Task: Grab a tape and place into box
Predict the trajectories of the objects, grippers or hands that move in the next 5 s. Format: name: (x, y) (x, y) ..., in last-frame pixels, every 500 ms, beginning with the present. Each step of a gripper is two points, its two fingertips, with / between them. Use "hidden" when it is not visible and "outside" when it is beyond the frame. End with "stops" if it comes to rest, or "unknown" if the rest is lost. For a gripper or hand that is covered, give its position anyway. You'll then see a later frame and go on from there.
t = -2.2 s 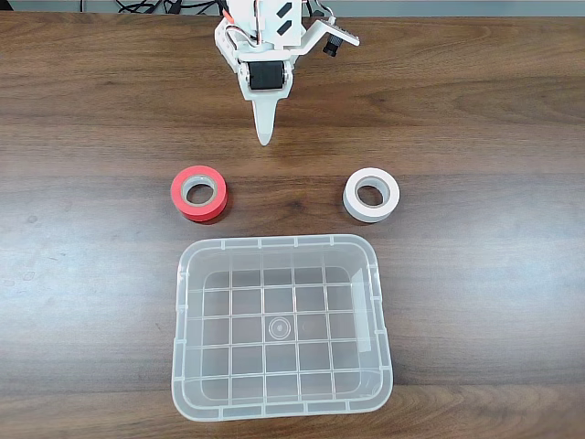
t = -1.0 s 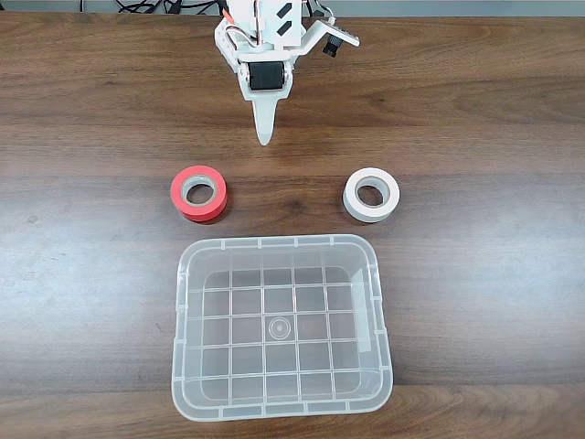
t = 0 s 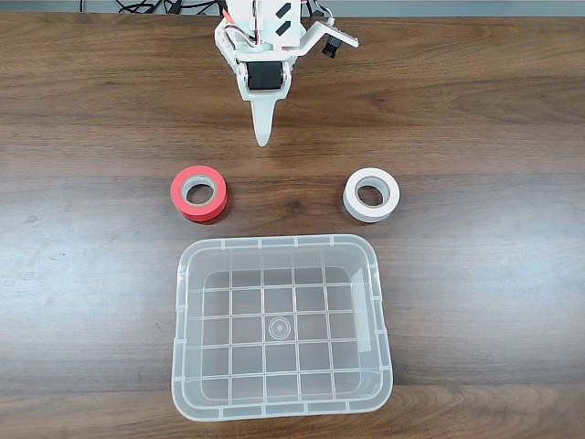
red tape roll: (198, 193) (198, 193) (198, 193) (198, 193) (198, 193) (198, 193) (198, 191) (193, 183) (176, 177) (195, 163) (233, 259)
gripper: (261, 147)/(261, 147) (233, 142)/(233, 142) (228, 132)/(228, 132) (191, 141)/(191, 141) (188, 170)/(186, 178) (190, 168)/(185, 191) (202, 164)/(199, 188) (199, 168)/(199, 173) (179, 160)/(178, 165) (196, 152)/(196, 156) (229, 249)/(230, 254)

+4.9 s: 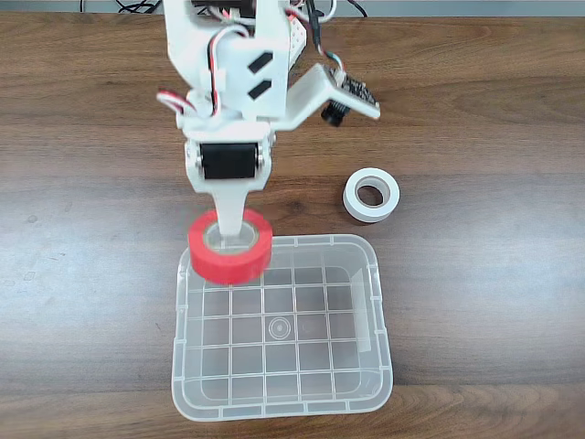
red tape roll: (230, 245) (242, 314) (263, 316) (262, 314) stops
clear plastic box: (281, 327) (281, 327) (277, 316) stops
gripper: (228, 226)/(229, 232) (239, 290)/(240, 296) (258, 294)/(260, 300) (258, 304)/(263, 325) (255, 269)/(255, 271) (261, 175)/(261, 175) (270, 105)/(270, 105) (267, 146)/(267, 146) stops

